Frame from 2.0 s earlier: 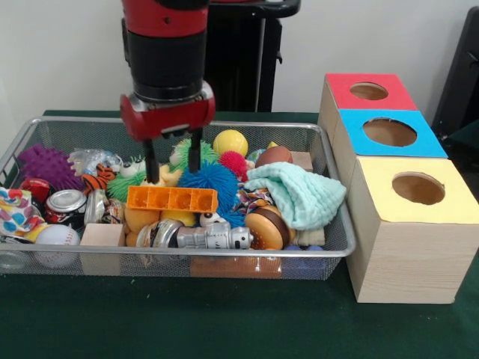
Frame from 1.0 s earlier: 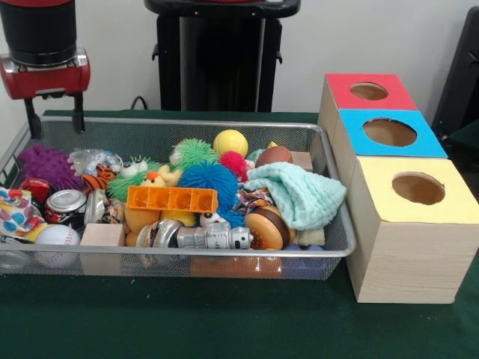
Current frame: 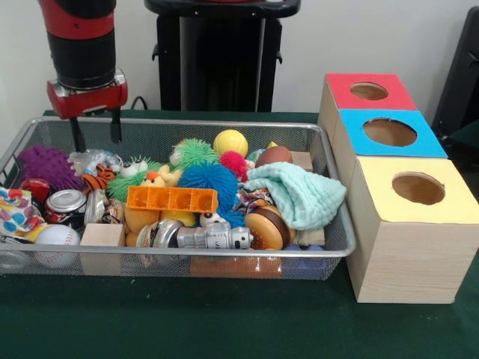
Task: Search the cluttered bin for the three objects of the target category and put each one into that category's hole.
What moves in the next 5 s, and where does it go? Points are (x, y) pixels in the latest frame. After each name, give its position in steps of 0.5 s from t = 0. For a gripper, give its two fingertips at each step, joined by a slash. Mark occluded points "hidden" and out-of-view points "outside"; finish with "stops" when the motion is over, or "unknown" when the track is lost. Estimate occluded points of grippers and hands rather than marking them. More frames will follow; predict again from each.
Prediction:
gripper: (109, 144)/(84, 152) (123, 159)/(100, 168) (135, 165)/(114, 174) (130, 156)/(109, 166) (123, 141)/(102, 151) (106, 140)/(83, 149) (99, 143)/(76, 152) (97, 147)/(75, 156) (97, 154)/(75, 163) (96, 159)/(75, 167) (96, 160)/(74, 168)

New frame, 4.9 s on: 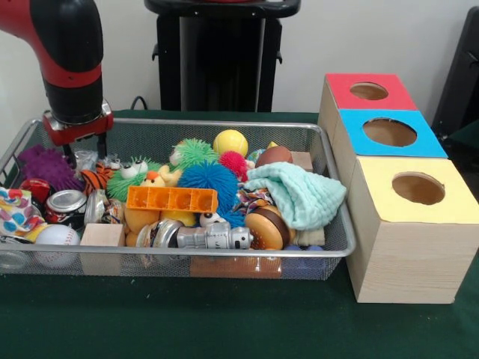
gripper: (96, 159)/(75, 168) (92, 164)/(70, 172) (92, 165)/(70, 174) (93, 167)/(70, 175) (87, 173)/(75, 177) (86, 173)/(76, 177) (86, 172)/(76, 175) (91, 160)/(87, 162) (83, 153)/(83, 153) (88, 153)/(88, 153) (104, 153)/(78, 159)

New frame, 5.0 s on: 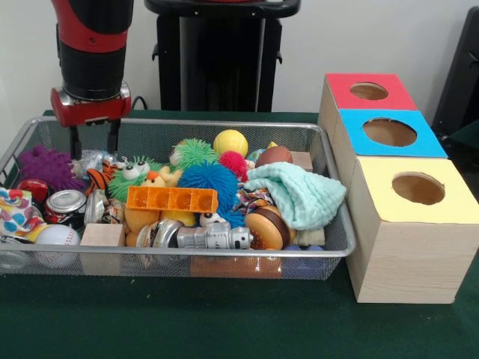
gripper: (104, 153)/(78, 159) (105, 155)/(81, 161) (124, 151)/(102, 159) (133, 151)/(112, 160) (127, 154)/(107, 164) (121, 151)/(101, 162) (115, 149)/(96, 159) (109, 150)/(90, 160) (106, 153)/(88, 163) (102, 156)/(83, 167) (87, 164)/(72, 171)

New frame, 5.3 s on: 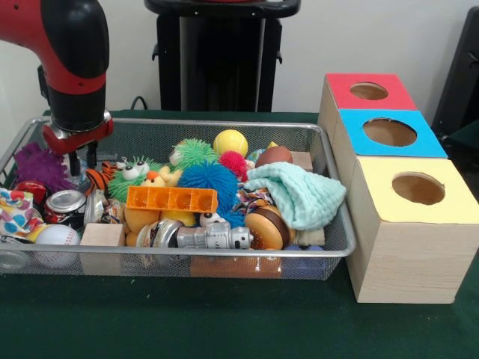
orange tiger-striped toy: (101, 177) (101, 177) (101, 177) (103, 178) (109, 182) (115, 185) (109, 183) (105, 184) (103, 186) (103, 182) (103, 182)
long orange building block: (172, 200) (172, 200) (172, 200) (172, 200) (172, 200) (172, 200) (172, 200) (172, 200) (173, 201) (178, 204) (183, 207)
gripper: (85, 171)/(79, 174) (86, 172)/(80, 175) (86, 171)/(80, 174) (95, 169)/(94, 169) (103, 170)/(103, 170) (114, 173)/(114, 173) (108, 168)/(108, 168) (103, 177)/(103, 177) (116, 189)/(116, 189) (144, 190)/(144, 190) (140, 184)/(140, 184)

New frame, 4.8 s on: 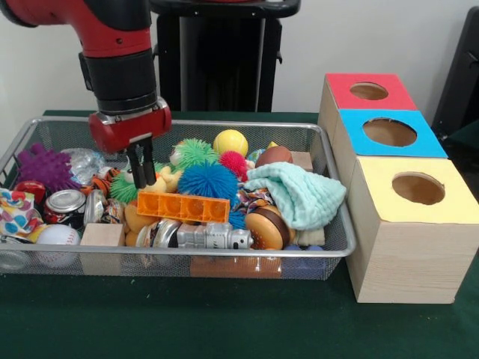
gripper: (143, 185)/(143, 185) (92, 162)/(92, 162) (54, 146)/(54, 146) (73, 147)/(52, 153) (54, 148)/(28, 156) (24, 152)/outside (27, 160)/(2, 168) (30, 160)/(4, 168) (48, 151)/(25, 161) (61, 150)/(39, 160) (65, 151)/(44, 163)

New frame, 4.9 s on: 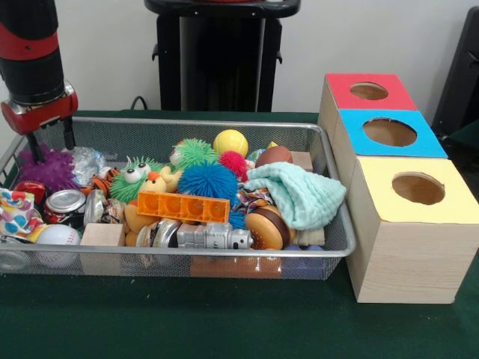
purple spiky rubber toy: (47, 170) (46, 170) (45, 171) (44, 175) (44, 177) (44, 177) (46, 171) (67, 162) (107, 159) (182, 157) (207, 168)
crushed black can with silver end: (66, 209) (66, 209) (66, 209) (66, 209) (66, 209) (66, 209) (69, 206) (76, 208) stops
crushed red and black can: (31, 196) (31, 196) (31, 196) (31, 197) (31, 198) (31, 199) (32, 199) (37, 196) (43, 191) stops
gripper: (66, 151)/(44, 163) (63, 151)/(41, 162) (56, 156)/(35, 166) (56, 172)/(35, 183) (56, 178)/(41, 185) (48, 181)/(48, 181) (46, 170)/(46, 170) (62, 155)/(62, 155) (106, 145)/(106, 145) (168, 143)/(168, 143) (201, 155)/(201, 155)

